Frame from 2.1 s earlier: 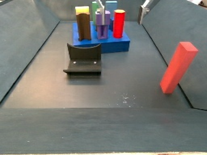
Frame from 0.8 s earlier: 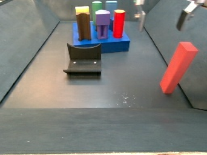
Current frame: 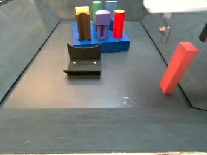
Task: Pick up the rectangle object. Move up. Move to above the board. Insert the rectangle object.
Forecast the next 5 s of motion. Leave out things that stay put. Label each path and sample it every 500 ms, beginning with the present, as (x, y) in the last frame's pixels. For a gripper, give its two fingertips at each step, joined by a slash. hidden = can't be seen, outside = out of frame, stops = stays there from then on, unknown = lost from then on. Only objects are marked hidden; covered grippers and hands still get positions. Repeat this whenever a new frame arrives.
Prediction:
red rectangular block: (178, 67) (178, 67) (179, 67) (179, 67) (178, 67) (179, 63) (182, 54) (184, 43) (187, 29) (191, 16) (198, 8)
gripper: (165, 42)/(199, 41) (167, 56)/(198, 55) (166, 64)/(197, 62) (175, 63)/(188, 62) (173, 63)/(187, 62) (175, 58)/(189, 58) (179, 49)/(193, 48) (179, 37)/(195, 38) (182, 22)/(199, 22) (187, 5)/(205, 5) outside

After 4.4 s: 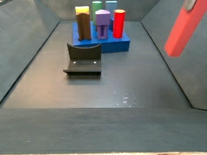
red rectangular block: (190, 17) (196, 10) (203, 2) (206, 0) hidden hidden hidden hidden hidden hidden hidden
gripper: (186, 8)/(204, 9) outside outside outside outside outside outside outside outside outside outside

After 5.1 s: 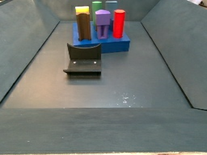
red rectangular block: hidden hidden hidden hidden hidden (87, 2) (84, 4) (83, 7) (81, 10) (81, 12) (83, 13)
gripper: outside outside outside outside outside outside outside outside outside/(78, 2) (78, 0)/(78, 2) (81, 1)/(82, 4)

